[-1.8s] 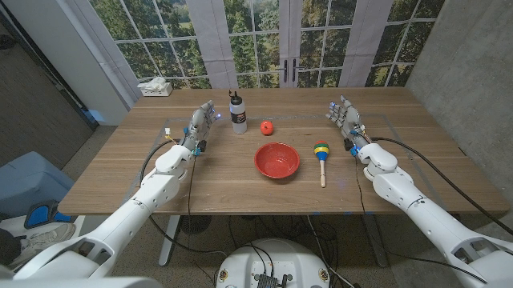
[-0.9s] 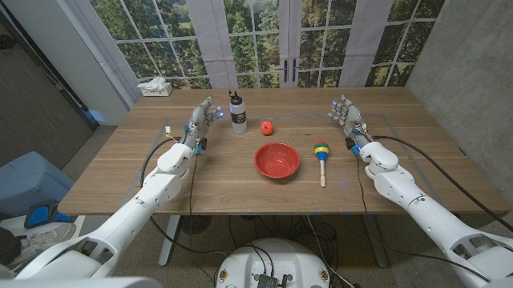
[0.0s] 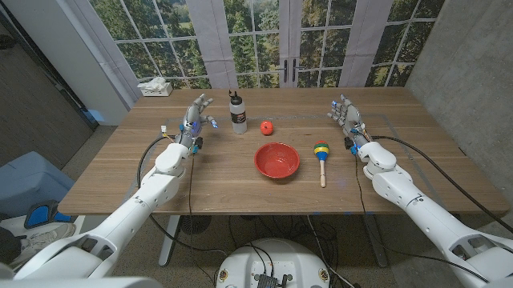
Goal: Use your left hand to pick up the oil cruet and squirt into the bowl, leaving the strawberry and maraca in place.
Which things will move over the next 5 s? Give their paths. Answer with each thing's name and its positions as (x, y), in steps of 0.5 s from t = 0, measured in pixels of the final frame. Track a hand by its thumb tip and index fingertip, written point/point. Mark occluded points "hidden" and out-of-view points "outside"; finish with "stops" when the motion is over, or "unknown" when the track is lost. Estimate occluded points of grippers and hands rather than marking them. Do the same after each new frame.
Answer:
left robot hand: (216, 126)/(212, 99) (215, 126)/(208, 98) (216, 126)/(218, 104) (216, 127)/(224, 110) (217, 129)/(229, 116) (221, 131)/(234, 120) (227, 132)/(240, 121) (231, 133)/(245, 122) stops

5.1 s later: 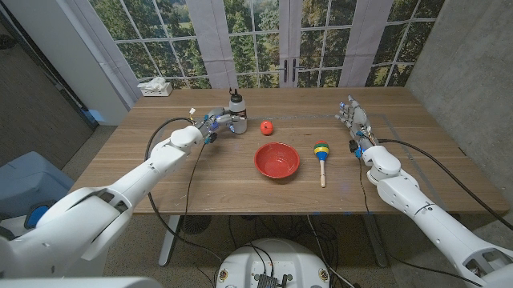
left robot hand: (233, 130)/(245, 119) (230, 128)/(242, 118) (228, 129)/(240, 117) (226, 130)/(238, 117) (225, 131)/(239, 119) (226, 132)/(240, 121) (226, 132)/(242, 123) (227, 133)/(244, 125) (225, 130)/(242, 124) (223, 126)/(239, 122) (221, 124)/(236, 122)
right robot hand: (341, 104)/(350, 96) (342, 105)/(350, 96) (341, 105)/(349, 97) (339, 105)/(348, 97) (340, 106)/(349, 98) (343, 108)/(351, 100) (345, 109)/(354, 102) (347, 110)/(357, 104) (349, 112)/(358, 106) stops

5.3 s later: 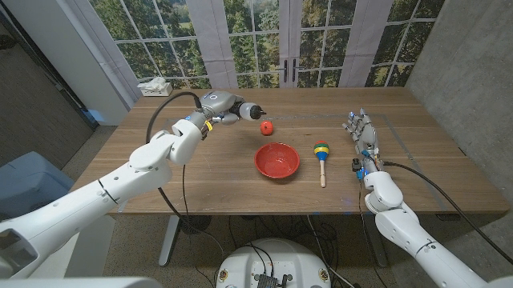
translucent oil cruet with black cap: (240, 110) (244, 108) (245, 109) (246, 111) (247, 112) (248, 111) (249, 110) (250, 109) (251, 108) (253, 109) (256, 108)
left robot hand: (220, 122)/(235, 122) (223, 124)/(236, 121) (224, 128)/(236, 123) (225, 130)/(236, 125) (227, 130)/(237, 124) (228, 130)/(238, 124) (230, 129)/(239, 123) stops

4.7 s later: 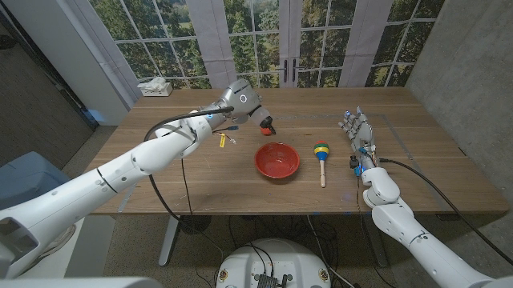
robot's left hand: (251, 101) (254, 98) (259, 94) (261, 91) (262, 90) (257, 92) (258, 97) (260, 98) (261, 98) (260, 94) (259, 89)

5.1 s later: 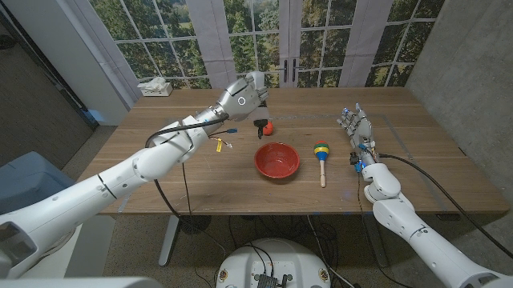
translucent oil cruet with black cap: (259, 102) (254, 100) (249, 98) (241, 96) (234, 95) (229, 94) (225, 95) (225, 98) (223, 102) (221, 107) (219, 112)
left robot hand: (230, 128)/(240, 120) (229, 127)/(238, 120) (225, 127)/(234, 121) (221, 127)/(229, 121) (216, 126)/(224, 119) (211, 121)/(220, 117) (211, 118)/(224, 113) (218, 122)/(228, 117) (218, 125)/(227, 120) (216, 129)/(225, 123) (215, 133)/(222, 127)
right robot hand: (345, 110)/(358, 104) (344, 108)/(356, 103) (343, 107)/(355, 102) (342, 107)/(353, 100) (340, 106)/(351, 99) (339, 106)/(350, 98) (337, 105)/(349, 98) (337, 104)/(347, 97) stops

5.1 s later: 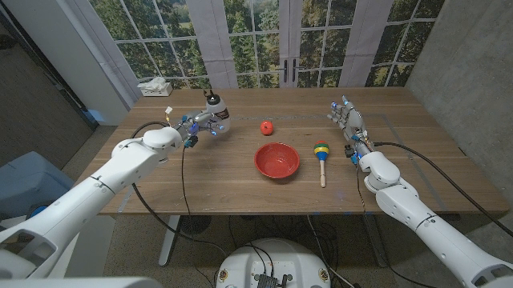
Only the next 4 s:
left robot hand: (215, 134)/(222, 127) (216, 135)/(224, 130) (219, 138)/(226, 133) (218, 136)/(226, 130) (217, 133)/(226, 128) (216, 129)/(226, 124) (215, 123)/(224, 116) (213, 117)/(223, 107) (212, 112)/(221, 101)

